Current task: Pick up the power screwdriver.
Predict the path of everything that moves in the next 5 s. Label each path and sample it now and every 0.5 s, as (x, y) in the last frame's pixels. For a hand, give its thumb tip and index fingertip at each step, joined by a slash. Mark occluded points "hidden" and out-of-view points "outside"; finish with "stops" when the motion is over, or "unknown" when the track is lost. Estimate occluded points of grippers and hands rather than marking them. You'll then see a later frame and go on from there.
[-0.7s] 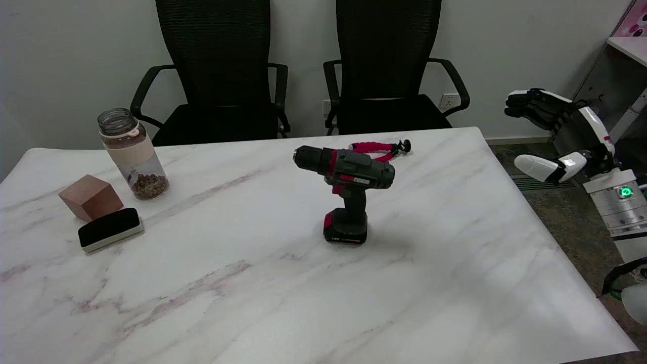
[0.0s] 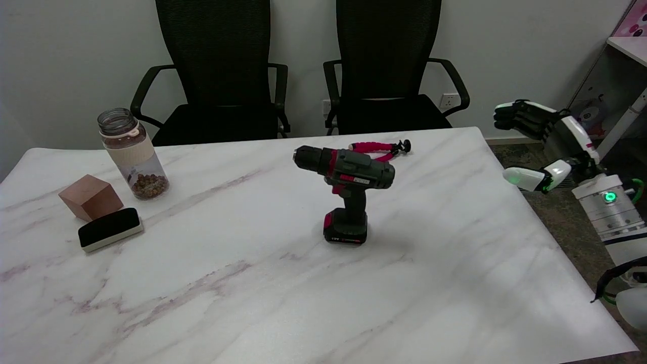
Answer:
five-fingered robot hand: (504, 175)/(496, 110) (466, 190)/(455, 130) (427, 205)/(413, 151) (402, 214)/(385, 162) (385, 218)/(367, 168) (375, 216)/(355, 169) (367, 217)/(344, 173) (363, 219)/(335, 177) (355, 218)/(325, 185) (342, 210)/(323, 194) (332, 202)/(330, 194)

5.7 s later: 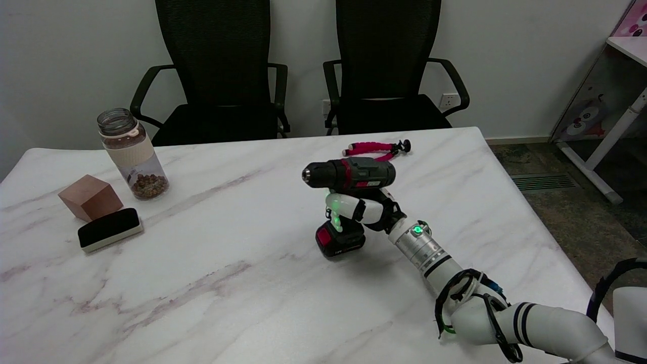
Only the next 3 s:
black and red power screwdriver: (347, 202) (340, 173) (334, 143) (327, 119) (320, 106) (313, 100) (308, 97)
five-fingered robot hand: (328, 200)/(333, 192) (321, 175)/(324, 165) (314, 149)/(316, 137) (305, 127)/(309, 114) (294, 112)/(301, 101) (285, 105)/(293, 94) (281, 102)/(289, 92)

